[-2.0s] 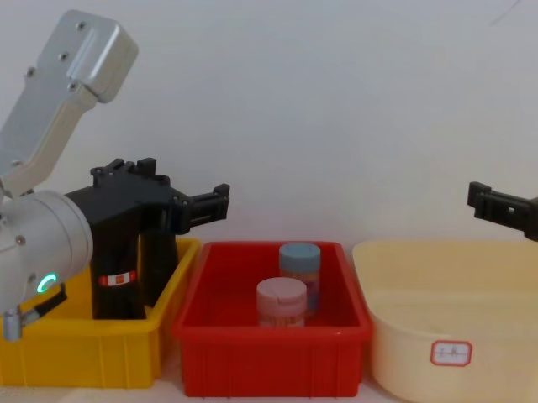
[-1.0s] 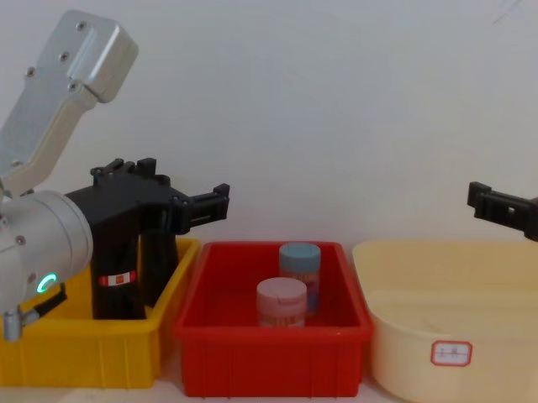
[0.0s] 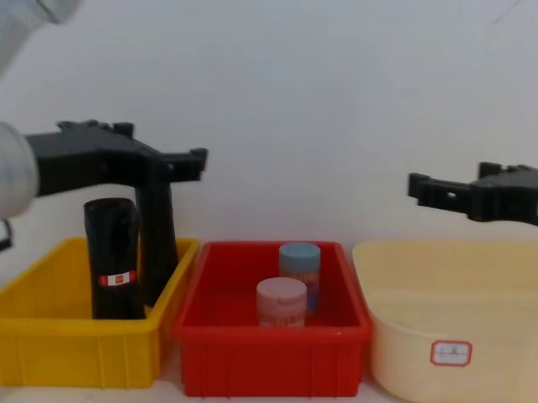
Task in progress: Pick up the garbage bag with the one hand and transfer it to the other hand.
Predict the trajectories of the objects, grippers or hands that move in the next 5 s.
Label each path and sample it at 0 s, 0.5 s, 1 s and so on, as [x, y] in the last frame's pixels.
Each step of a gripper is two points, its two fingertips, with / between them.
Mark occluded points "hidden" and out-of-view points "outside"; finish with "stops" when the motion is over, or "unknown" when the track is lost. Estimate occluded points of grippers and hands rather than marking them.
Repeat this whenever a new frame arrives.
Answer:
robot's left gripper: [135, 128]/[205, 156] [23, 115]/[92, 139] [8, 138]/[71, 153] [58, 164]/[115, 174] [83, 203]/[137, 212] [91, 225]/[142, 234] [104, 234]/[133, 239] [108, 237]/[129, 240] stops
robot's right gripper: [407, 180]/[473, 167] [303, 162]/[363, 153] [246, 143]/[306, 138] [219, 134]/[279, 132] [205, 139]/[265, 137] [200, 146]/[259, 145] [204, 185]/[262, 181] [229, 267]/[283, 252] [262, 299]/[312, 281] [259, 310]/[308, 291] [250, 296]/[295, 280]

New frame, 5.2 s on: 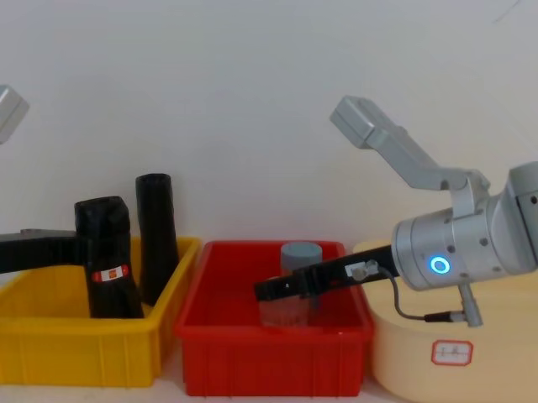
black garbage bag roll with red label: [110, 262] [110, 262] [112, 243] [138, 132] [207, 68] [308, 51] [400, 80] [426, 108] [418, 132] [420, 141] [426, 139]
toothpick jar with pink lid: [284, 311] [282, 311] [280, 287] [327, 212] [415, 160] [499, 132] [536, 174] [518, 212] [487, 276] [476, 302] [478, 303]
robot's left gripper: [108, 238]/[128, 241] [108, 238]/[128, 241] [110, 207]/[130, 211] [122, 89]/[143, 93] [196, 10]/[217, 11] [300, 3]/[319, 3] [405, 43]/[425, 40] [437, 66]/[458, 64] [420, 92]/[440, 92] [411, 105]/[431, 105] [427, 97]/[448, 97]
robot's right gripper: [252, 292]/[289, 279] [252, 288]/[285, 277] [250, 261]/[283, 250] [283, 178]/[317, 166] [379, 113]/[415, 97] [493, 89]/[536, 70] outside [497, 151]/outside [466, 166]/[530, 158] [438, 153]/[499, 144] [387, 136]/[443, 127]

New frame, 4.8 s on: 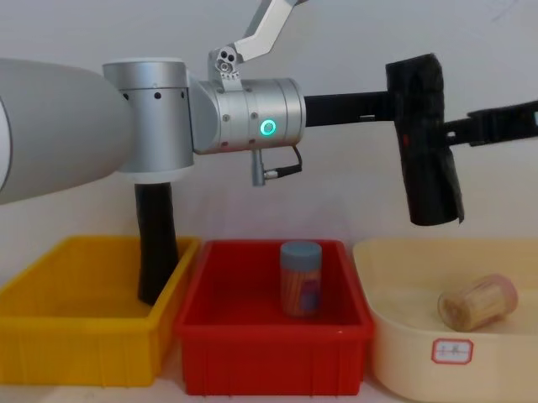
black garbage bag roll with red label: [425, 140] [429, 136] [427, 141] [424, 138] [427, 136] [430, 138] [430, 137] [431, 137] [430, 138] [431, 138] [444, 133]
robot's left gripper: [421, 100]/[441, 100] [429, 98]/[449, 97] [425, 104]/[446, 104] [420, 100]/[441, 101] [424, 96]/[445, 97] [426, 99]/[447, 99] [427, 98]/[448, 98] [428, 98]/[450, 99] [429, 98]/[450, 99] [428, 98]/[454, 99] [418, 98]/[466, 99]
robot's right gripper: [405, 141]/[462, 133] [377, 136]/[432, 125] [384, 143]/[439, 128] [389, 167]/[444, 150] [398, 179]/[454, 163] [406, 175]/[463, 160] [396, 175]/[452, 161] [394, 167]/[439, 156] [399, 164]/[430, 157] stops

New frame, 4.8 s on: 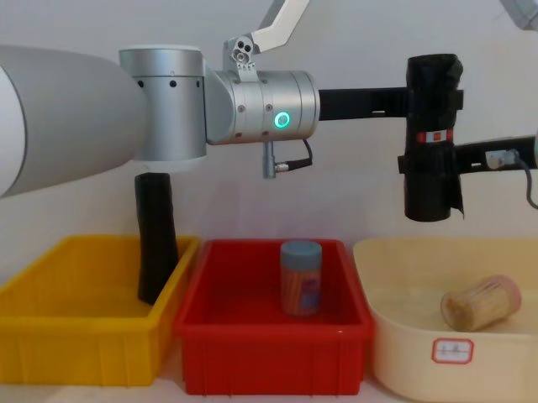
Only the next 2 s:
black garbage bag roll with red label: [431, 138] [458, 129] [505, 119] [530, 212] [535, 249]
robot's right gripper: [398, 163]/[429, 156] [412, 157]/[444, 150] [472, 140]/[507, 135] [510, 136]/outside [513, 136]/outside

